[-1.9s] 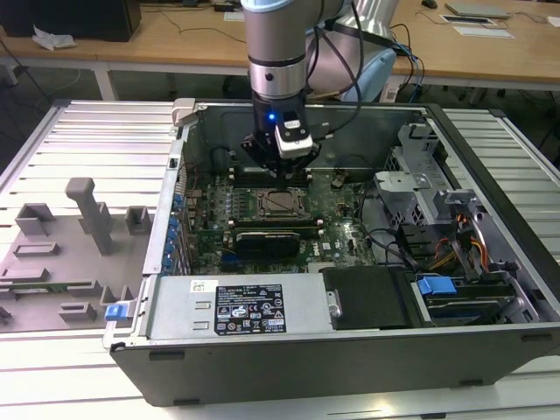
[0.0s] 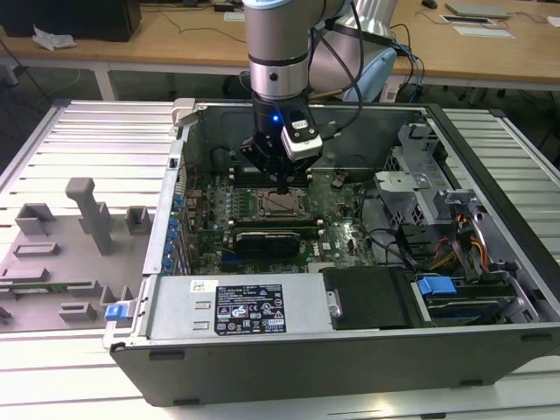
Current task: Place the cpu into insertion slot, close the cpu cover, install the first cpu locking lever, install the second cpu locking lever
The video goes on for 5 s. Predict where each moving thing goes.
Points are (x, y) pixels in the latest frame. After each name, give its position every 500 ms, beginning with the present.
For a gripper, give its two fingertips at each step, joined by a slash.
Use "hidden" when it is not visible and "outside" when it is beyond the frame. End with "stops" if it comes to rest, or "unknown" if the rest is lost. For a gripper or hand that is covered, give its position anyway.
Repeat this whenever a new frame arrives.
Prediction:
gripper: (284, 191)/(283, 191) (284, 192)/(283, 192) (284, 192)/(283, 192) (284, 192)/(283, 192) (284, 188)/(284, 188) (285, 194)/(284, 194) (285, 203)/(284, 203) (272, 207)/(272, 207) (271, 209)/(271, 209) (269, 209)/(269, 209) (267, 210)/(266, 210)

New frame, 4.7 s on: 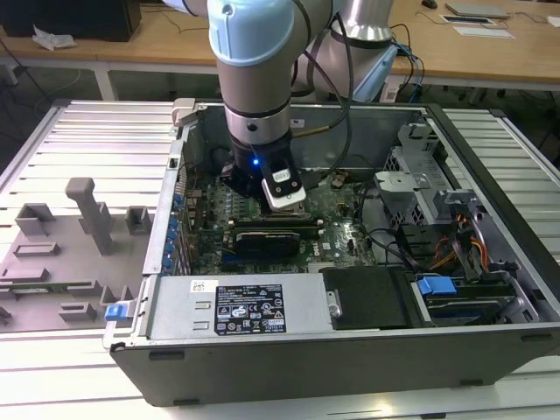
gripper: (268, 210)/(268, 210) (266, 210)/(266, 210) (264, 211)/(264, 211) (262, 213)/(262, 213) (258, 216)/(258, 216) (258, 217)/(258, 217) (258, 216)/(257, 216) (258, 206)/(258, 206) (259, 204)/(259, 204) (270, 206)/(269, 206) (279, 206)/(279, 206)

